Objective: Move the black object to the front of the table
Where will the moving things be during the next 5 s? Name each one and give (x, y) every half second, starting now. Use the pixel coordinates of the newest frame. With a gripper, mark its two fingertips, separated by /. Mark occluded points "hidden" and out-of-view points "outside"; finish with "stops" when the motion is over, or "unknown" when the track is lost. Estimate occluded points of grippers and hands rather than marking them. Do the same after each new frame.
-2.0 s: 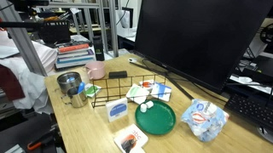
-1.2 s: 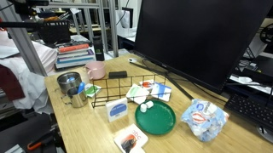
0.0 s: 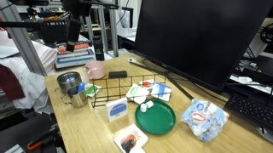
robot gripper: (70, 51)/(73, 45) (80, 51)/(81, 46) (93, 52)/(93, 47) (100, 54)/(100, 49) (104, 55)/(102, 50) (107, 60)/(105, 54) (110, 67)/(107, 61) (112, 74)/(109, 67) (114, 76)/(111, 68) (116, 77)/(113, 69) (117, 78)/(116, 72)

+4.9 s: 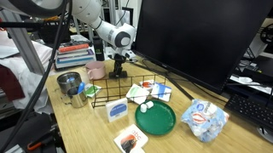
black rectangular case: (118, 75) (119, 74) (119, 66) (117, 58) (108, 58) (103, 61) (100, 68) (89, 83) (76, 101) (69, 109) (65, 115)
robot gripper: (117, 78)/(116, 72) (118, 77)/(118, 72) (119, 69)/(118, 64) (116, 61)/(116, 56) (107, 60)/(108, 55) (102, 64)/(103, 59) (99, 70)/(100, 65) (87, 88)/(89, 81) (73, 106)/(77, 98) (67, 115)/(70, 106) (66, 121)/(63, 111)

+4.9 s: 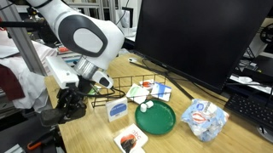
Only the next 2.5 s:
black rectangular case: (63, 114) (77, 119) (82, 126) (82, 131) stops
robot gripper: (64, 121)/(62, 110) (79, 124)/(70, 116) (92, 127)/(73, 122) (98, 125)/(74, 120) (98, 116)/(76, 108) (99, 110)/(77, 101)

